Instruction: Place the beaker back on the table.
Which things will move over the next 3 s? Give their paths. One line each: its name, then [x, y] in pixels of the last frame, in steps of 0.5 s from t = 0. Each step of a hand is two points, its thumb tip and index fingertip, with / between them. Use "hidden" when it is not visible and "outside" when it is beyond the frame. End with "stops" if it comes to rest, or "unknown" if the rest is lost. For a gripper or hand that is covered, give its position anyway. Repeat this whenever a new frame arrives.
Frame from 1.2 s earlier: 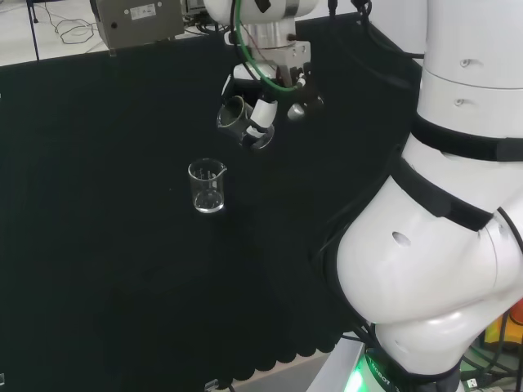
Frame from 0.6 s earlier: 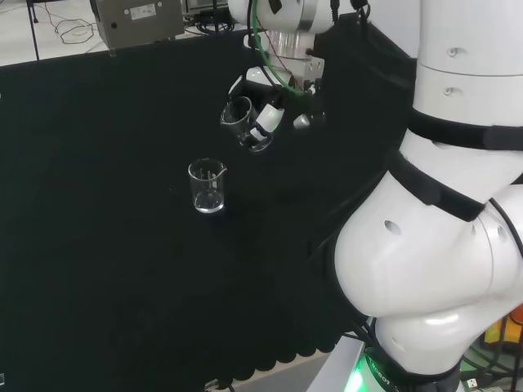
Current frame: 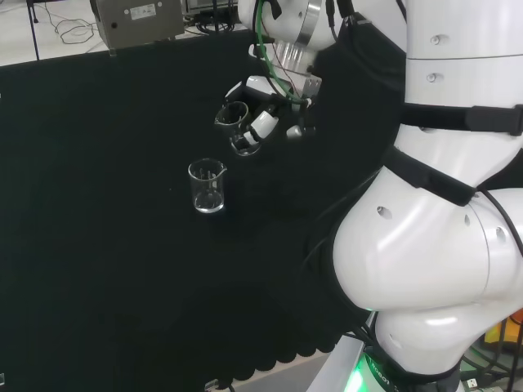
clear glass beaker: [239, 129] [227, 134] [224, 139] [227, 143] stops
robot hand: [236, 145]/[224, 112] [225, 148]/[215, 117] [222, 153]/[214, 123] [224, 157]/[217, 127] [226, 159]/[218, 127] [226, 157]/[215, 123] [226, 152]/[213, 120]

